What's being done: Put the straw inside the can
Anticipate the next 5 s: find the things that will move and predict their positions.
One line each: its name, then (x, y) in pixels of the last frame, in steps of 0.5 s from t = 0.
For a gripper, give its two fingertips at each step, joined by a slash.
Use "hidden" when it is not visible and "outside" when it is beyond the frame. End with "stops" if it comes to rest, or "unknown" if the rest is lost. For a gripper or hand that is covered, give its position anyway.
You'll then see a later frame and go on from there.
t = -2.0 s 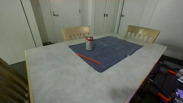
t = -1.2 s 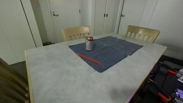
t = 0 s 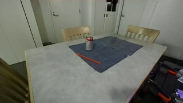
gripper: (113, 12)/(109, 11) (102, 18)/(97, 19) (94, 28)/(89, 30) (90, 35)/(83, 39) (89, 39)/(83, 44) (87, 41)/(80, 45) (84, 47)/(77, 52) (84, 53)/(77, 57) (83, 54)/(75, 58) (81, 51)/(73, 56) (82, 52)/(74, 56)

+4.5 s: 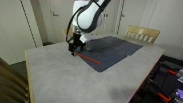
orange straw: (87, 58) (87, 58) (87, 58) (87, 58) (87, 58) (87, 58) (87, 58) (86, 56) (84, 54) (82, 50) (81, 42)
gripper: (81, 51)/(73, 56) (82, 52)/(74, 56) (81, 54)/(76, 57) (81, 54)/(77, 56) (80, 54)/(78, 56) (79, 55)/(79, 55) (79, 55)/(78, 55) (78, 53)/(77, 53) (76, 51)/(75, 51) (75, 45)/(74, 46) (74, 38)/(73, 38)

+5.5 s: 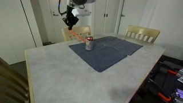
orange straw: (77, 36) (78, 32) (77, 30) (74, 29) (73, 28) stops
gripper: (70, 30)/(70, 30) (70, 25)/(69, 25) (70, 25)/(70, 26) (68, 22)/(67, 22) (67, 21)/(67, 21) stops

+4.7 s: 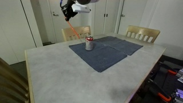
orange straw: (72, 28) (72, 28) (72, 28) (72, 28) (71, 26) (70, 22) (70, 20) (71, 19) (74, 19) (79, 20) (84, 20)
gripper: (67, 21)/(67, 21) (67, 21)/(67, 21) (67, 21)/(67, 21) (67, 21)/(67, 21) (67, 18)/(66, 18) (65, 14)/(64, 14) (64, 10)/(64, 10) (65, 10)/(64, 10) (69, 10)/(68, 10) (75, 10)/(74, 10) (81, 10)/(80, 10)

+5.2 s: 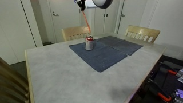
orange straw: (86, 20) (89, 17) (88, 18) (87, 18) (86, 20) (86, 22) (87, 23) (87, 25) (87, 26) (87, 28) (88, 29)
gripper: (82, 10)/(82, 10) (86, 6)/(85, 6) (83, 6)/(82, 6) (82, 6)/(81, 6) (84, 9)/(83, 9) (84, 12)/(83, 12) (85, 14)/(84, 14) (86, 15)/(85, 15) (85, 16)/(85, 16) (85, 19)/(85, 19) (86, 21)/(85, 21)

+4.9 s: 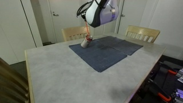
orange straw: (87, 29) (88, 29) (87, 29) (85, 30) (83, 32) (82, 33) (81, 33) (80, 33) stops
silver and red soda can: (87, 41) (87, 41) (86, 41) (85, 42) (84, 42) stops
gripper: (86, 21)/(85, 21) (87, 21)/(86, 21) (86, 20)/(85, 20) (82, 19)/(81, 19) (80, 21)/(79, 21) (80, 21)/(79, 22) (78, 21)/(77, 21) (80, 21)/(74, 22) (83, 17)/(74, 19) (85, 15)/(75, 17) (86, 14)/(75, 16)

